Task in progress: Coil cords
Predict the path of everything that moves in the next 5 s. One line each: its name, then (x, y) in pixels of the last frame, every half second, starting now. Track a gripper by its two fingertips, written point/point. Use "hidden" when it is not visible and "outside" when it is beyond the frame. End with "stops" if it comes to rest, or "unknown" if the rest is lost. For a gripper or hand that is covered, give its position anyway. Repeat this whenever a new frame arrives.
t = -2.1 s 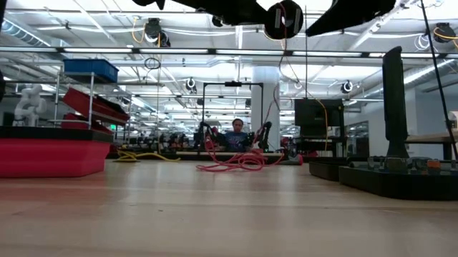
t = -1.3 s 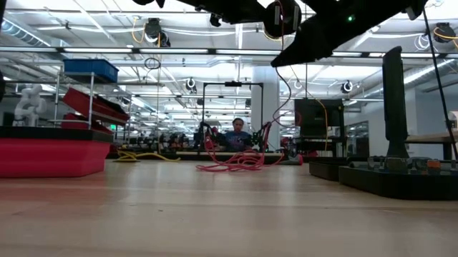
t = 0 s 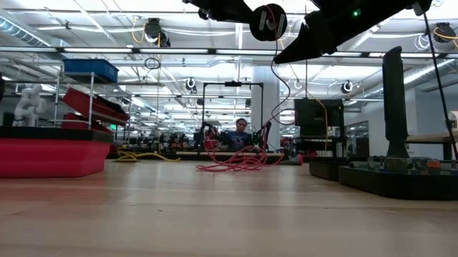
black round spool: (268, 23) (268, 24) (269, 23) (263, 35) (274, 10) (278, 36) (274, 54) (266, 52) (260, 31) (259, 25) (259, 23)
red cord: (248, 145) (248, 145) (248, 144) (248, 144) (247, 144) (243, 142) (243, 143) (240, 145) (234, 147) (235, 145) (236, 144)
robot's left gripper: (257, 20)/(257, 20) (257, 22)/(257, 22) (258, 21)/(258, 21) (255, 29)/(255, 29) (261, 5)/(261, 5) (268, 33)/(268, 33) (266, 49)/(266, 49) (258, 47)/(258, 47) (248, 22)/(248, 22) (250, 16)/(250, 16) (249, 17)/(249, 17)
robot's right gripper: (277, 60)/(278, 60) (275, 61)/(278, 61) (272, 55)/(272, 55) (291, 55)/(291, 55) (267, 47)/(267, 47) (260, 46)/(260, 46) (260, 44)/(260, 44) (278, 46)/(278, 47) (289, 47)/(289, 47) (256, 71)/(256, 71) (259, 80)/(261, 80)

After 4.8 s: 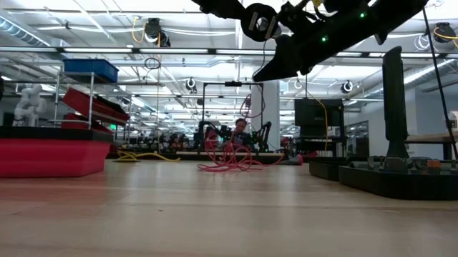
black round spool: (259, 22) (259, 24) (259, 24) (260, 24) (260, 25) (260, 27) (260, 27) (261, 28) (266, 30) (269, 35) (255, 56)
robot's left gripper: (249, 17)/(249, 17) (249, 17)/(249, 17) (249, 19)/(249, 19) (250, 18)/(250, 18) (250, 19)/(250, 19) (249, 23)/(249, 23) (249, 23)/(249, 23) (252, 19)/(252, 19) (258, 13)/(258, 13) (260, 29)/(260, 29) (246, 49)/(246, 49)
robot's right gripper: (256, 78)/(256, 78) (258, 79)/(261, 80) (271, 70)/(273, 72) (258, 87)/(261, 88) (260, 87)/(262, 88) (266, 81)/(267, 82) (269, 86)/(270, 86) (270, 83)/(270, 83) (255, 57)/(255, 57) (253, 48)/(253, 48) (254, 38)/(254, 38)

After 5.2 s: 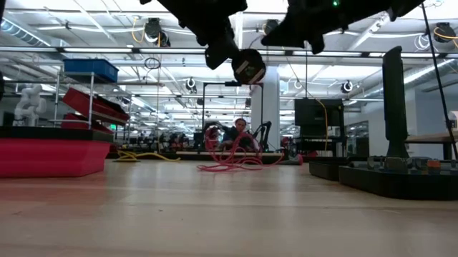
black round spool: (248, 66) (260, 29) (265, 25) (263, 40) (263, 45) (261, 47) (260, 41) (255, 34) (258, 29) (259, 26) (258, 17)
red cord: (235, 144) (243, 143) (241, 141) (240, 141) (239, 141) (240, 141) (244, 147) (248, 142) stops
robot's left gripper: (242, 56)/(242, 56) (250, 23)/(250, 23) (257, 20)/(257, 20) (254, 38)/(254, 38) (252, 43)/(252, 43) (253, 42)/(253, 42) (250, 33)/(250, 33) (246, 28)/(246, 28) (248, 24)/(248, 24) (249, 20)/(249, 20) (244, 1)/(244, 1)
robot's right gripper: (264, 43)/(264, 43) (274, 60)/(274, 60) (256, 49)/(256, 49) (252, 52)/(252, 52) (251, 55)/(251, 55) (250, 57)/(250, 58) (254, 72)/(256, 72) (265, 90)/(267, 90) (261, 96)/(263, 96) (261, 101)/(263, 100) (254, 85)/(256, 85)

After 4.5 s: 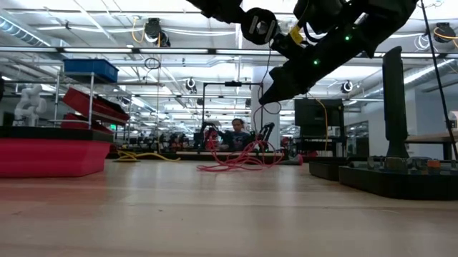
black round spool: (259, 26) (258, 17) (256, 8) (255, 1) (256, 6) (259, 30) (247, 52) (243, 60) (240, 65) (251, 44) (260, 34)
red cord: (248, 143) (246, 140) (244, 137) (242, 134) (241, 132) (238, 131) (236, 130) (238, 131) (251, 136) (251, 142) (247, 139)
robot's left gripper: (249, 20)/(249, 20) (244, 1)/(244, 1) outside outside outside (251, 27)/(251, 27) (239, 45)/(239, 45) (236, 52)/(236, 52) (233, 56)/(233, 56) (240, 44)/(240, 44) (250, 30)/(250, 30)
robot's right gripper: (261, 101)/(263, 100) (254, 85)/(256, 85) (251, 73)/(253, 73) (252, 72)/(252, 72) (246, 64)/(246, 64) (243, 57)/(243, 57) (241, 50)/(241, 50) (256, 52)/(256, 52) (279, 57)/(279, 57) (281, 75)/(281, 75) (251, 64)/(251, 64)

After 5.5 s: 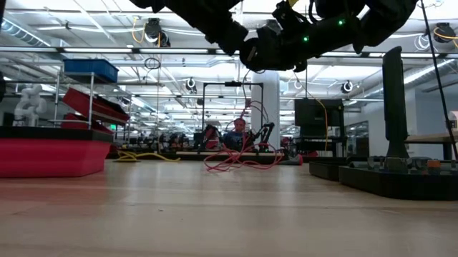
black round spool: (256, 54) (250, 66) (247, 74) (244, 80) (247, 54) (255, 18) (260, 2) hidden hidden hidden hidden
red cord: (246, 140) (245, 139) (244, 134) (245, 133) (251, 134) (251, 126) (253, 125) (255, 127) (253, 126) (252, 125) (255, 127)
robot's left gripper: (247, 48)/(247, 48) (243, 58)/(243, 58) (241, 65)/(241, 65) (237, 74)/(237, 74) (241, 48)/(241, 48) (245, 6)/(245, 6) outside outside outside outside outside
robot's right gripper: (248, 65)/(248, 65) (243, 61)/(243, 61) (236, 47)/(236, 47) (253, 38)/(253, 38) (272, 57)/(272, 57) (262, 39)/(262, 39) (260, 31)/(261, 32) (276, 45)/(280, 46) (290, 96)/(291, 96) (254, 87)/(254, 89) (232, 94)/(233, 96)

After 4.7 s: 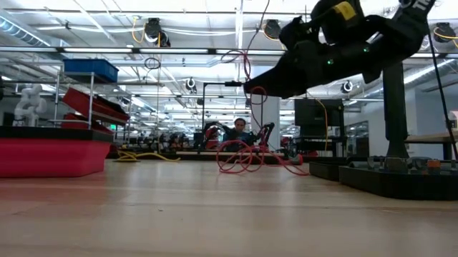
black round spool: hidden (248, 1) (247, 3) (245, 7) (243, 9) (245, 6) stops
red cord: (251, 124) (258, 129) (282, 135) (315, 141) (347, 145) (359, 143) stops
robot's left gripper: outside outside outside (236, 2)/(236, 2) (235, 6)/(235, 6) (236, 1)/(236, 1) stops
robot's right gripper: (245, 86)/(244, 88) (235, 105)/(235, 106) (450, 87)/(449, 88) outside outside (334, 53)/(336, 56) (297, 76)/(302, 74) (292, 79)/(293, 78) (290, 73)/(294, 72) (294, 63)/(295, 63) (292, 65)/(293, 65)

